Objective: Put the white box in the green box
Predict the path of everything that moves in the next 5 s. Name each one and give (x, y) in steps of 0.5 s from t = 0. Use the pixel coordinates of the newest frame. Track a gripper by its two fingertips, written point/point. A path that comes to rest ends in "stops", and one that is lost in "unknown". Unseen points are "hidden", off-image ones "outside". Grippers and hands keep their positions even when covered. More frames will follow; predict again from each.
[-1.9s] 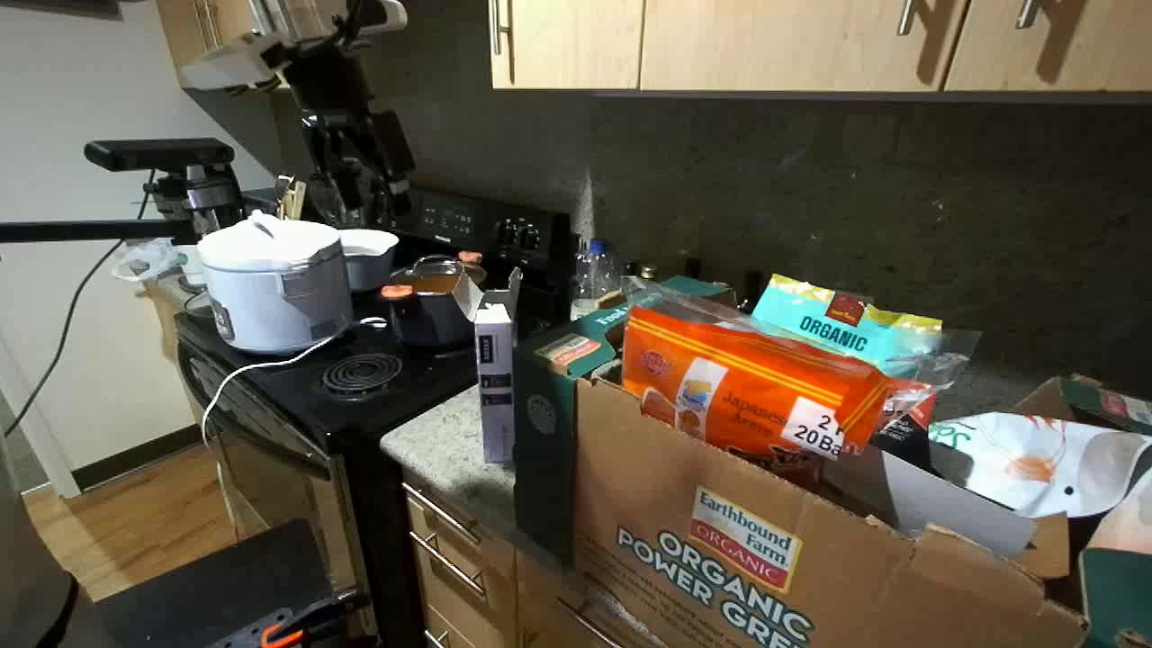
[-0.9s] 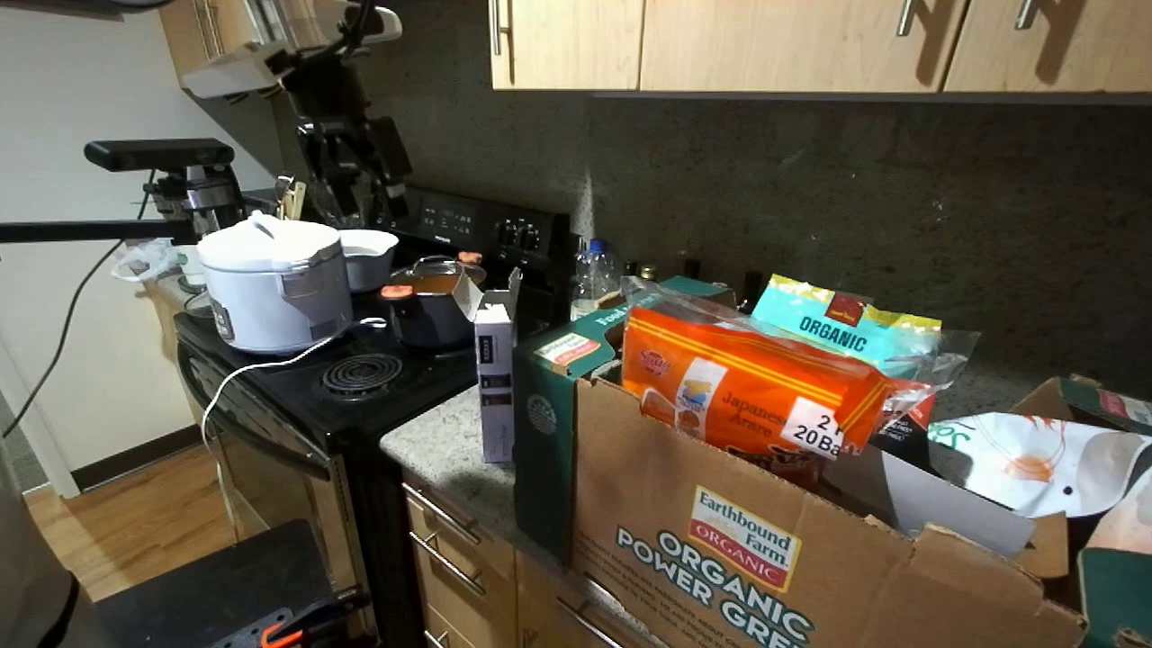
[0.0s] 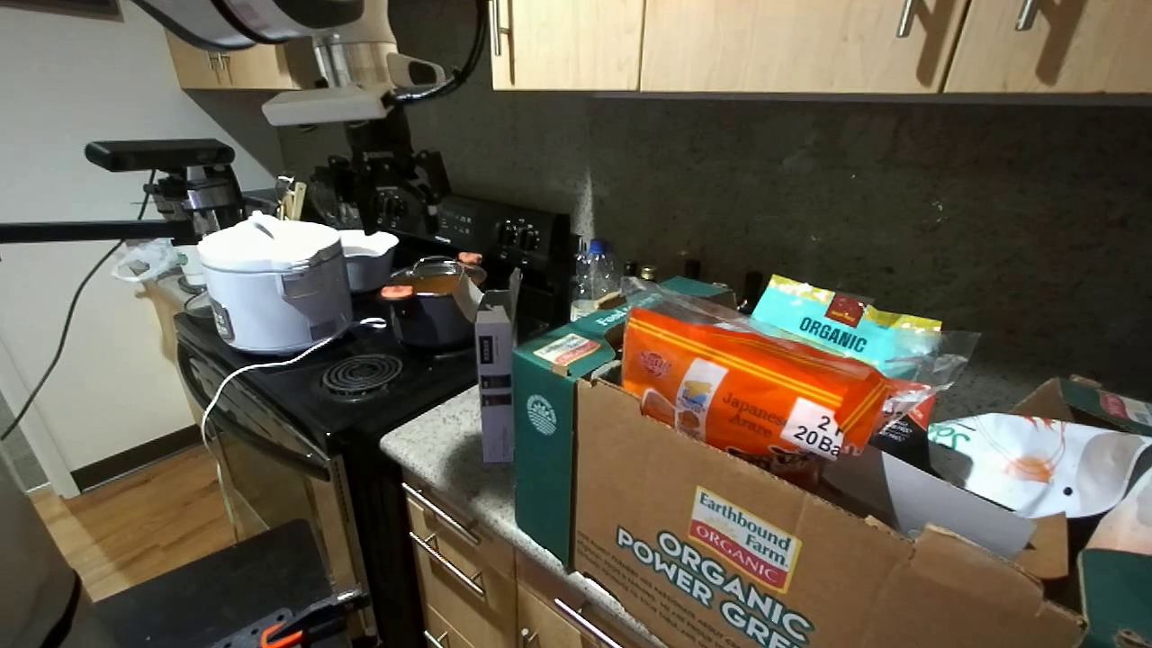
white cardboard box: (497, 380) (497, 380) (497, 380) (497, 380) (497, 380) (494, 380) (491, 380) (492, 380) (484, 377) (486, 359) (494, 325)
gripper: (433, 232)/(376, 233) (446, 243)/(387, 245) (459, 259)/(401, 262) (473, 275)/(417, 279) (482, 300)/(427, 303) (478, 315)/(437, 317) (469, 318)/(460, 319) (469, 318)/(468, 318) (471, 313)/(470, 314) (472, 296)/(471, 296) (482, 255)/(481, 255)

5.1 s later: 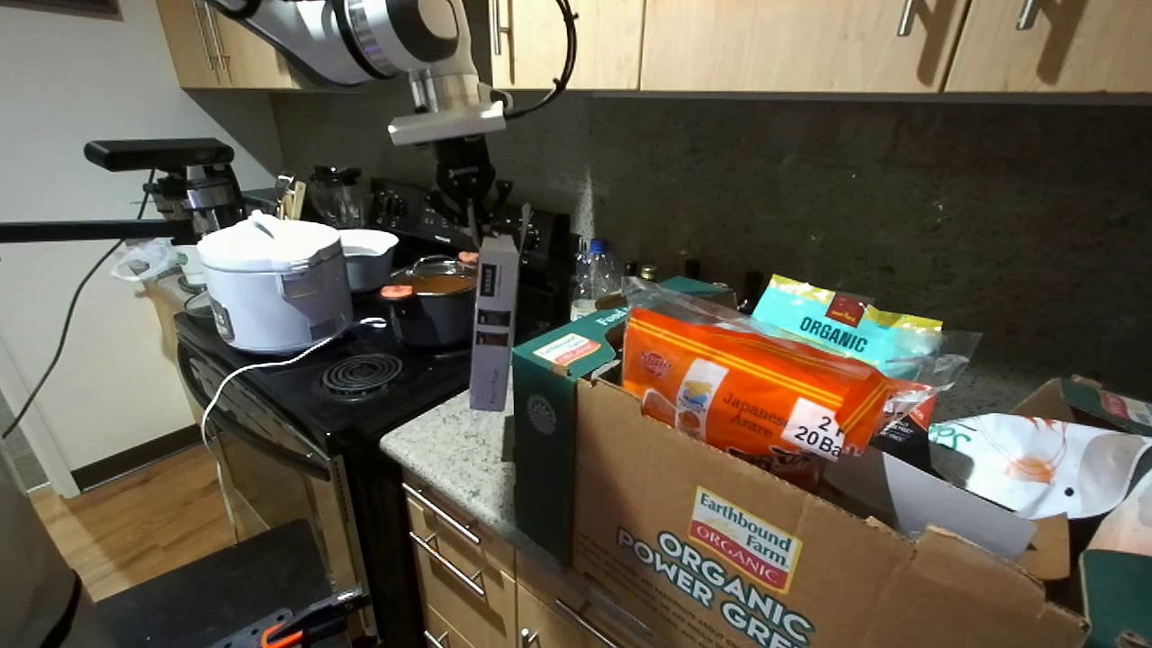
white cardboard box: (495, 320) (508, 252) (535, 203) (574, 176) (621, 167) (646, 199) (653, 252) (654, 270) (655, 288) (657, 304) (663, 313)
gripper: (484, 248)/(483, 248) (496, 177)/(495, 177) (519, 124)/(518, 125) (554, 91)/(553, 92) (598, 71)/(597, 72) (634, 88)/(633, 89) (631, 153)/(630, 154) (632, 182)/(631, 182) (637, 205)/(636, 205) (637, 208)/(636, 208) (653, 224)/(652, 224)

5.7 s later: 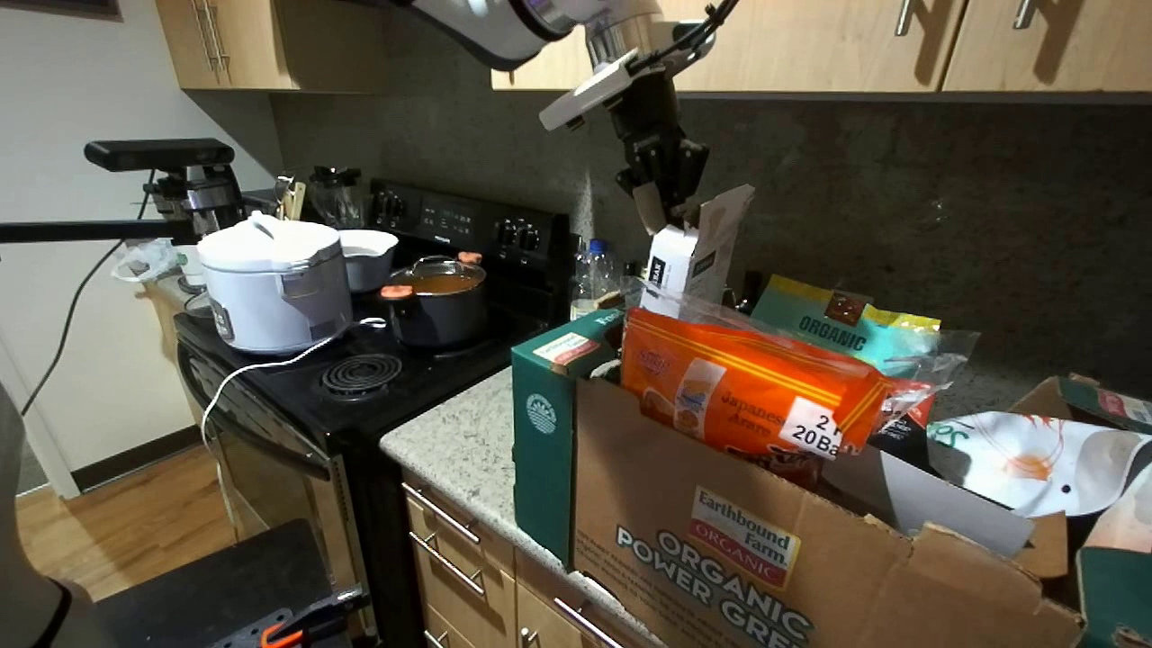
white cardboard box: (671, 326) (667, 325) (663, 323) (659, 322) (659, 313) (679, 284) (703, 314) (711, 350) (707, 387) stops
gripper: (678, 238)/(677, 238) (655, 242)/(654, 242) (636, 247)/(635, 247) (616, 247)/(615, 247) (620, 235)/(619, 235) (643, 197)/(642, 197) (704, 219)/(703, 219) (754, 259)/(752, 259) (727, 319)/(726, 319) (717, 332)/(715, 331) (731, 311)/(703, 298)

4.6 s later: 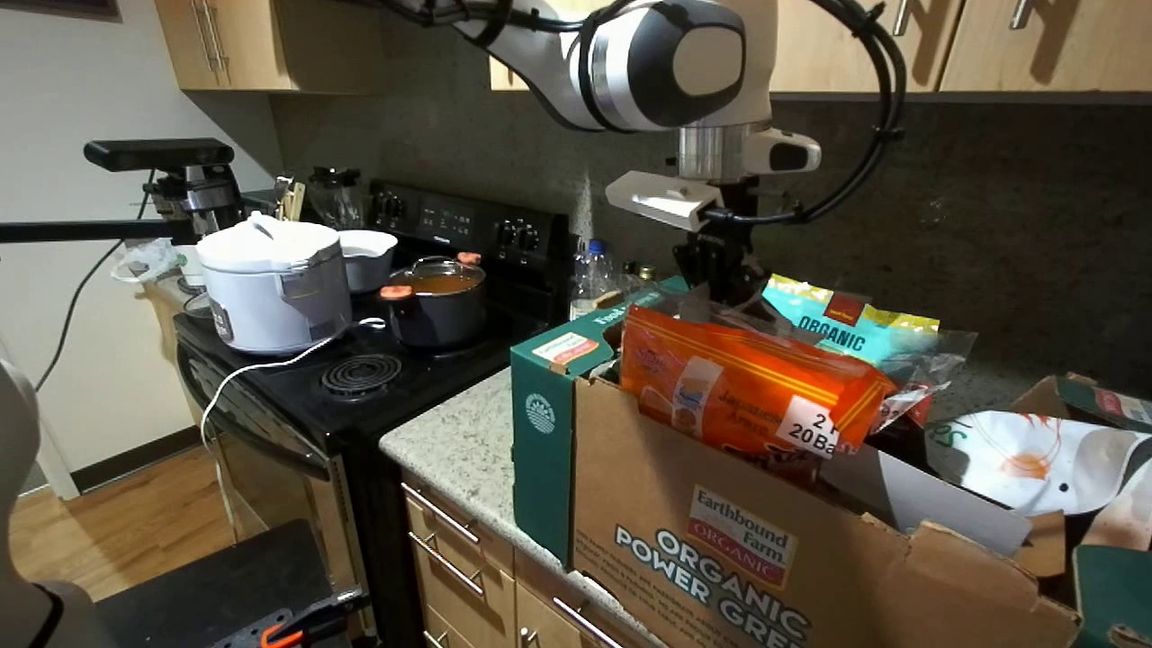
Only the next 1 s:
gripper: (718, 331)/(714, 328) (734, 301)/(699, 285) (717, 248)/(664, 231)

